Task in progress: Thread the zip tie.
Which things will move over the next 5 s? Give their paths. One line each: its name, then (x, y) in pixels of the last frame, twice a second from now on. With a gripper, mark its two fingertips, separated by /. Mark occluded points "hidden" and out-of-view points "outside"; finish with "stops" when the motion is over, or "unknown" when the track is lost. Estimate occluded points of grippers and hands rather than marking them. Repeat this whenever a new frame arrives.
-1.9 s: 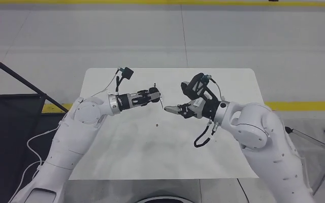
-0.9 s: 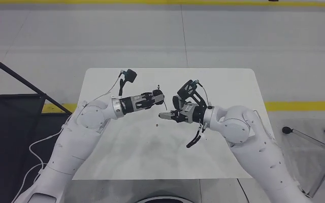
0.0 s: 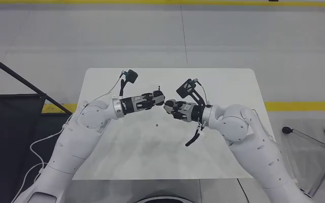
black zip tie: (162, 98) (162, 95) (169, 91) (170, 97) (164, 109) (159, 109) (159, 108) stops
robot's left gripper: (165, 96)/(165, 96) (163, 94)/(166, 98) (146, 92)/(145, 93) (145, 92)/(139, 87) (155, 97)/(141, 85) (160, 97)/(154, 91) (161, 98)/(156, 94) (161, 99)/(159, 96) (158, 97)/(158, 97) (154, 94)/(154, 94) (153, 94)/(153, 94)
robot's right gripper: (164, 106)/(164, 106) (166, 104)/(166, 103) (172, 102)/(172, 102) (173, 103)/(173, 103) (164, 117)/(164, 117) (162, 118)/(162, 118) (163, 118)/(163, 118) (164, 119)/(164, 119) (165, 118)/(165, 118) (170, 114)/(170, 114) (172, 120)/(172, 120)

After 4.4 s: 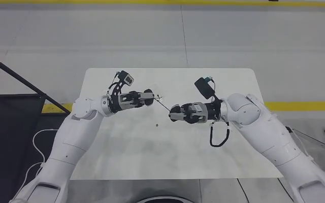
black zip tie: (160, 104) (160, 106) (160, 108) (159, 111) (160, 110) (160, 109) (160, 105) (160, 106) (161, 102) (162, 95) (164, 88)
robot's left gripper: (155, 95)/(155, 94) (152, 93)/(152, 93) (162, 105)/(147, 92) (163, 107)/(151, 95) (162, 103)/(158, 99) (158, 100)/(158, 100) (150, 95)/(150, 94) (147, 94)/(147, 94) (151, 98)/(147, 94) (130, 89)/(122, 78) (118, 89)/(107, 77)
robot's right gripper: (169, 115)/(169, 115) (174, 117)/(174, 117) (165, 127)/(165, 127) (163, 123)/(163, 123) (163, 121)/(163, 121) (165, 118)/(165, 118) (171, 116)/(171, 116) (173, 119)/(173, 119) (172, 122)/(172, 122) (170, 106)/(170, 106) (169, 96)/(169, 96)

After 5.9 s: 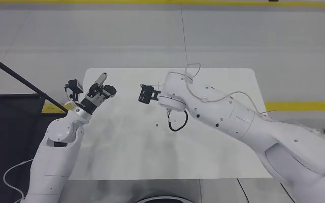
robot's right gripper: (171, 102)/(171, 102) (165, 102)/(165, 102) (163, 103)/(163, 103) (159, 108)/(165, 97) (155, 105)/(162, 92) (146, 92)/(160, 70) (143, 81)/(156, 58) (137, 82)/(151, 56) (138, 68)/(152, 42) (138, 68)/(152, 42) (134, 54)/(149, 25)

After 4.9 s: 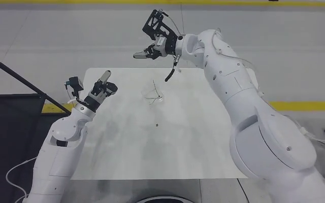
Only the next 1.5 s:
robot's right gripper: (134, 58)/(149, 31) (122, 68)/(133, 36) (158, 108)/(178, 69) unknown

